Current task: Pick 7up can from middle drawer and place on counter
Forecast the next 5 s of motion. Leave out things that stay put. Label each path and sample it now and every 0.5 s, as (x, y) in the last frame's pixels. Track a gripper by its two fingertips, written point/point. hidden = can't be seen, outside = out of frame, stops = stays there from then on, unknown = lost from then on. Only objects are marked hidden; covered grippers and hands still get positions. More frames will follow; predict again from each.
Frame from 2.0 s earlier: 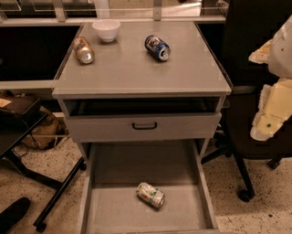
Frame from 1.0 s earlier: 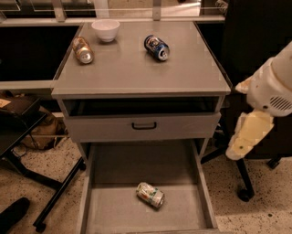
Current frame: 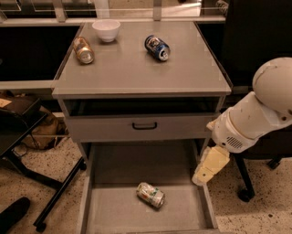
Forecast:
robot gripper: (196, 183)/(207, 126) (177, 193)/(193, 143) (159, 204)/(180, 160) (143, 209)/(168, 171) (135, 205)/(161, 169) (129, 202)/(156, 169) (126, 203)/(157, 174) (124, 200)/(159, 174) (123, 195)/(157, 173) (124, 194)/(159, 174) (132, 198)/(167, 179)

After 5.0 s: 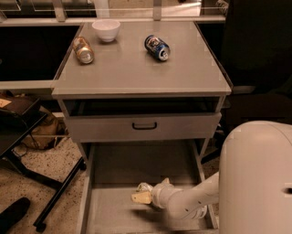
7up can: (151, 195) (151, 195) (149, 194) (150, 193) (151, 191) (151, 185) (148, 169) (148, 168) (146, 163) (136, 138) (124, 106)
robot gripper: (132, 198)/(167, 179) (132, 200)/(168, 181) (134, 203)/(169, 186) (138, 202)/(170, 188) (143, 199)/(170, 188) (144, 193)/(168, 184) (141, 180)/(162, 171) (141, 179)/(162, 169) (139, 175)/(161, 164) (129, 151)/(153, 138) (116, 120)/(143, 106)

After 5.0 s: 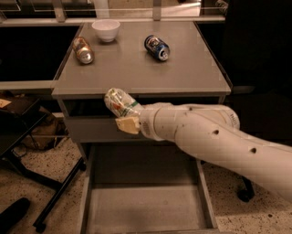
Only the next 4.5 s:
7up can: (124, 106) (124, 96) (123, 86) (123, 68) (125, 58) (127, 57) (126, 62) stops
robot gripper: (116, 120)/(143, 106) (116, 111)/(143, 97) (115, 101)/(143, 87) (118, 84)/(142, 70) (120, 74)/(142, 60) (122, 71)/(143, 58) (121, 75)/(141, 63) stops

